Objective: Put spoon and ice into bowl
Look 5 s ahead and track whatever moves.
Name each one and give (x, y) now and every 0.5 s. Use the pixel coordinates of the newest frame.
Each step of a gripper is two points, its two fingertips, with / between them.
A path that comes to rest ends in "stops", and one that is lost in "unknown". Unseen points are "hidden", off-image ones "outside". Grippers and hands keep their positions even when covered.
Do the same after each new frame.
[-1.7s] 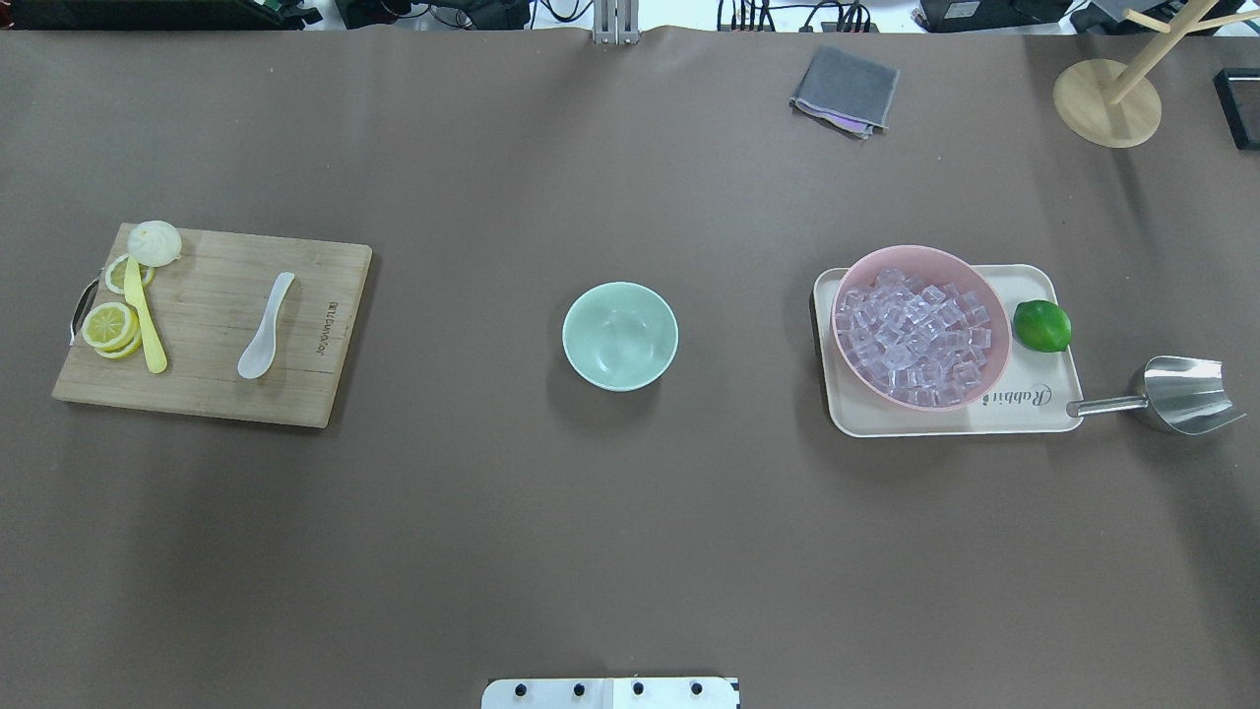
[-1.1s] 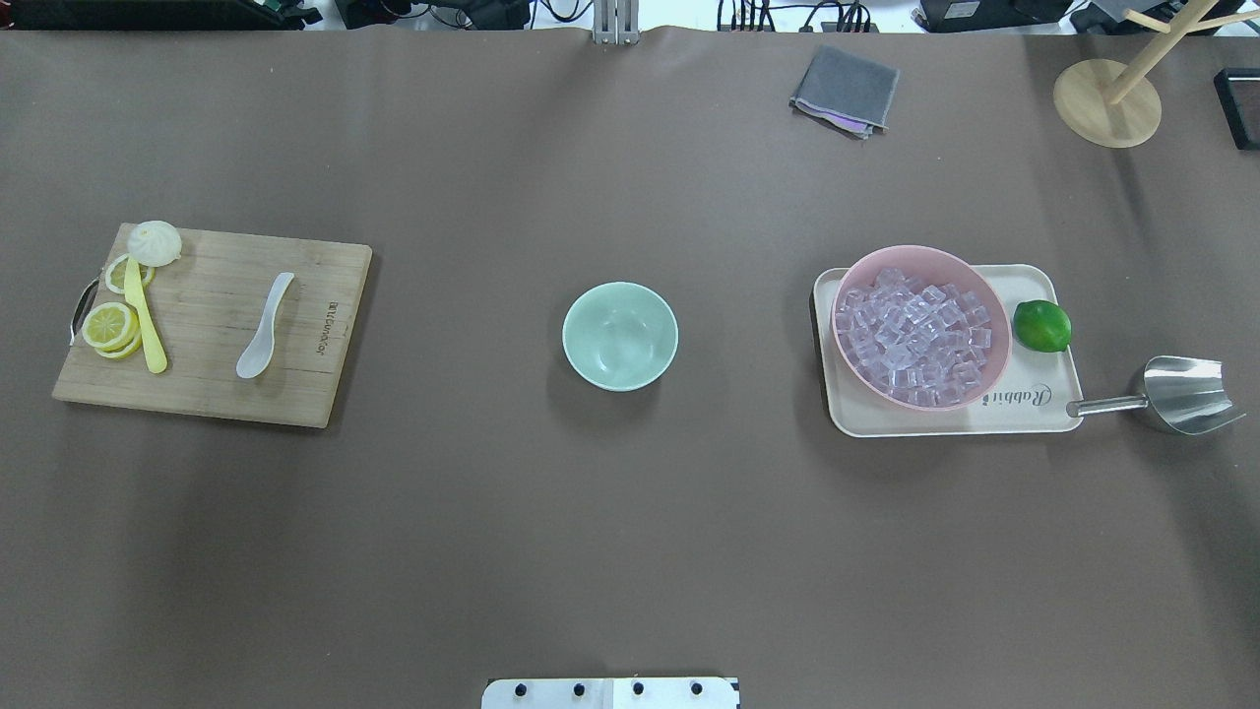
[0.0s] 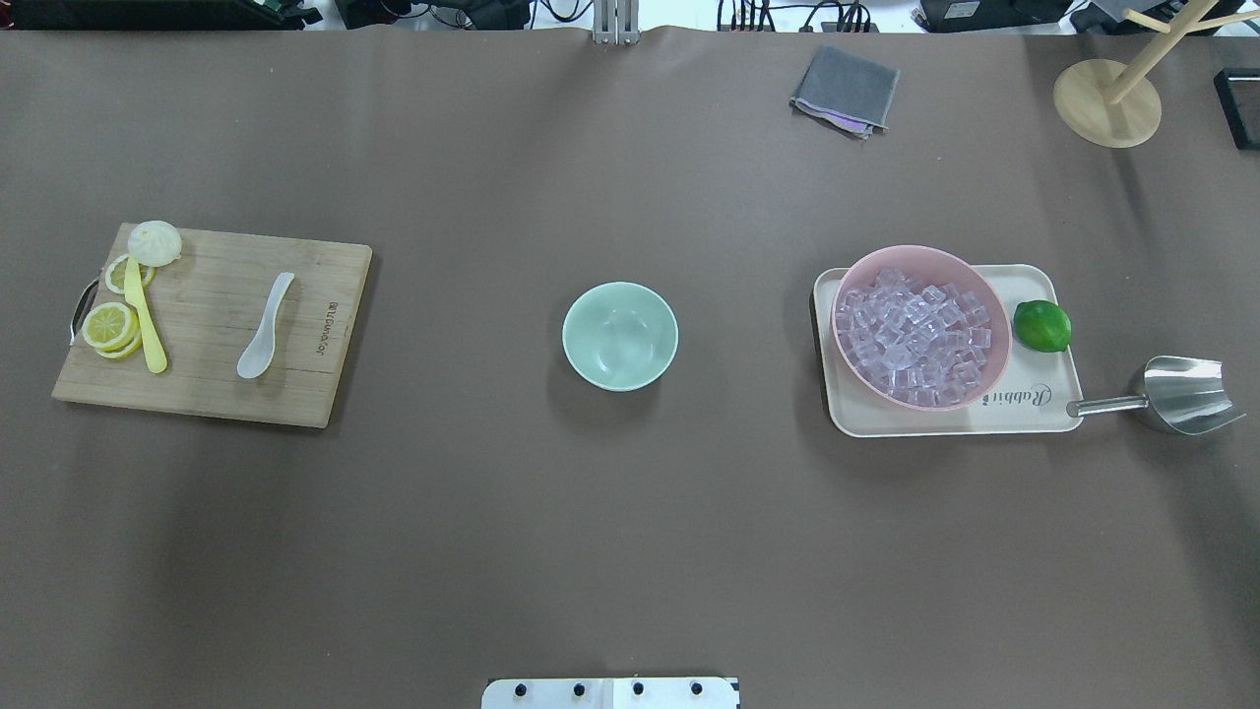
clear ice cube: (896, 356) (896, 356) (896, 356) (896, 356) (896, 356) (896, 356) (896, 356) (896, 356) (871, 345) (774, 317) (663, 322)
robot's left gripper: outside outside outside outside (15, 218)/(82, 217) (137, 245)/(206, 245) (174, 256)/(242, 256) (184, 264)/(252, 260) (186, 270)/(254, 267) (194, 282)/(262, 280) (209, 299)/(277, 299)
robot's right gripper: outside outside outside (1197, 271)/outside (1072, 276)/(1139, 268) (918, 309)/(982, 302) (871, 350)/(923, 344) (873, 358)/(912, 353) (872, 354)/(890, 352) (746, 307)/(766, 307) (632, 321)/(652, 322)

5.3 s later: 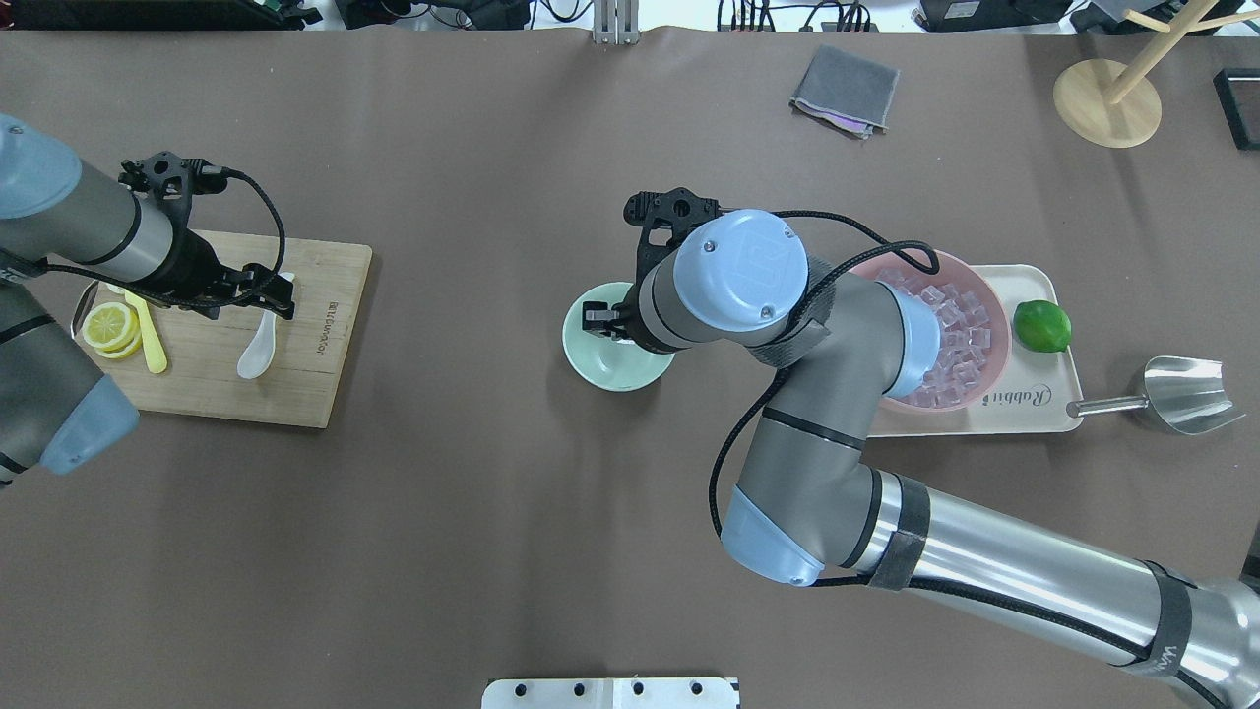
white ceramic spoon: (266, 327) (266, 327) (267, 327) (274, 326) (304, 308) (414, 303) (519, 312) (597, 327) (608, 329) stops
clear ice cube: (601, 331) (598, 340) (612, 347) hidden (628, 339) stops
robot's left gripper: (218, 306)/(285, 308) (239, 310)/(302, 312) (245, 315)/(302, 317) (261, 320)/(287, 321) (284, 314)/(289, 314) (407, 280)/(412, 280) (570, 307)/(575, 306) (577, 300)/(615, 297) (446, 272)/(513, 273) (209, 237)/(274, 250) outside
robot's right gripper: (615, 327)/(635, 328) (603, 336)/(624, 337) (581, 333)/(645, 337) (578, 332)/(653, 337) (602, 324)/(678, 331) (756, 268)/(831, 276) (970, 250)/(1041, 245) (1025, 253)/(1095, 245) (1086, 241)/(1158, 233) (1178, 255)/(1250, 240) outside

